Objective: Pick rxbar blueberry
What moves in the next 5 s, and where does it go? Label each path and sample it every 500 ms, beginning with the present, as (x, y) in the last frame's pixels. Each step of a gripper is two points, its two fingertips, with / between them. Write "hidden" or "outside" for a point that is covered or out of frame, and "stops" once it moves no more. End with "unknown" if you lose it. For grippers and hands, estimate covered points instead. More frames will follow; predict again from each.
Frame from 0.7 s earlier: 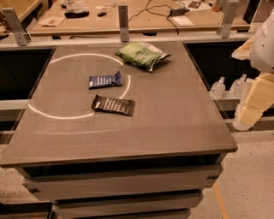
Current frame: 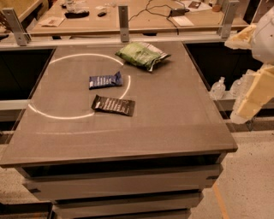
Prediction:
robot gripper: (236, 120)/(226, 44) (214, 112)/(207, 40) (191, 104)/(188, 36) (176, 99)/(175, 33) (170, 95)/(172, 33) (160, 85)/(159, 29) (148, 84)/(145, 33) (136, 86)/(131, 39) (128, 90)/(124, 44) (124, 94)/(120, 49) (122, 96)/(116, 52)

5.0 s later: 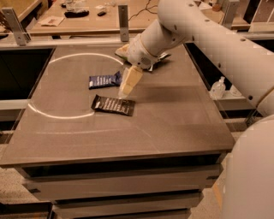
blue blueberry rxbar: (106, 81) (106, 81) (106, 81) (106, 81) (106, 81) (106, 81) (106, 81) (106, 81) (105, 81) (106, 81) (113, 79)
robot gripper: (122, 96)/(116, 52) (122, 97)/(114, 54) (118, 94)/(111, 54) (114, 92)/(108, 54) (112, 93)/(106, 56) (109, 95)/(104, 58) (109, 95)/(104, 64) (109, 96)/(104, 70) (108, 91)/(104, 73) (109, 86)/(106, 74) (116, 83)/(112, 71)

